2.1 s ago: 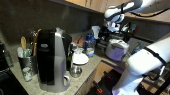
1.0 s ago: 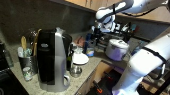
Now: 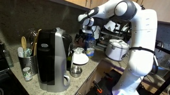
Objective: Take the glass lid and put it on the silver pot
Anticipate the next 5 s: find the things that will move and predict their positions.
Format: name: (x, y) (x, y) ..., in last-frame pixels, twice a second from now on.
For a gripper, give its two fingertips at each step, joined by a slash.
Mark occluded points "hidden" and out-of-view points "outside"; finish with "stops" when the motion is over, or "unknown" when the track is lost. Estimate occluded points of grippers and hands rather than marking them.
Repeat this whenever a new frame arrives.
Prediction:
gripper: (83, 42)/(77, 42) (80, 43)/(74, 42) (80, 43)/(74, 42) (80, 43)/(74, 43) (80, 44)/(74, 43) (81, 45)/(75, 43) (80, 46)/(75, 44) (79, 46)/(76, 45) (79, 47)/(78, 47) (78, 47)/(78, 46) (77, 46)/(76, 45)

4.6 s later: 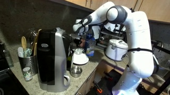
glass lid: (78, 50) (78, 48) (77, 45) (75, 42) (72, 40) (70, 40) hidden hidden hidden hidden hidden
gripper: (78, 47)/(77, 46) (77, 45)/(76, 45) (78, 42)/(77, 41) (76, 38)/(75, 38) (72, 38)/(71, 38) (69, 39)/(68, 39) (64, 40)/(63, 39) (58, 41)/(57, 41) (58, 42)/(56, 42) (61, 43)/(60, 43) (66, 42)/(65, 42)

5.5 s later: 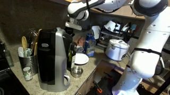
gripper: (67, 41)/(66, 41) (64, 44)/(63, 43) (62, 45)/(61, 45) (61, 46)/(59, 45) (60, 46)/(58, 46) (58, 46)/(57, 46) (58, 46)/(56, 46) (58, 46)/(56, 46) (57, 47)/(55, 47) stops

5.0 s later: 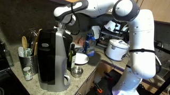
gripper: (56, 48)/(54, 48) (57, 47)/(55, 47) (57, 46)/(56, 46) (56, 46)/(55, 46) (57, 46)/(55, 46) (56, 45)/(54, 45) (58, 46)/(53, 44) (63, 45)/(55, 43) (64, 46)/(56, 44) stops

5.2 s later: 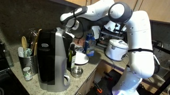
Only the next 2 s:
gripper: (64, 49)/(56, 47) (65, 51)/(57, 49) (64, 46)/(59, 45) (66, 44)/(65, 44) (73, 46)/(73, 46)

